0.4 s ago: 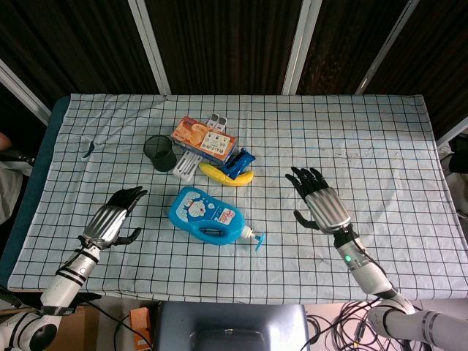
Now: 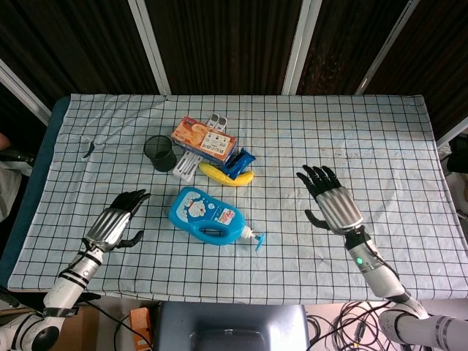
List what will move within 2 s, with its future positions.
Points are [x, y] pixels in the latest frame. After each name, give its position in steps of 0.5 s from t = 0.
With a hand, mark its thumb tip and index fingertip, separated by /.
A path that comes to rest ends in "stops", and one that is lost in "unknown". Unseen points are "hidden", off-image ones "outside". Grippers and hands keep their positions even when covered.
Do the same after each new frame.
left robot hand: [143, 232]/[151, 195] [165, 235]/[173, 201] [179, 238]/[194, 215] [152, 234]/[163, 205] [135, 232]/[145, 199]
right robot hand: [306, 211]/[297, 173] [358, 227]/[352, 188] [381, 237]/[377, 197] [386, 244]/[382, 204] [388, 248]/[385, 208]

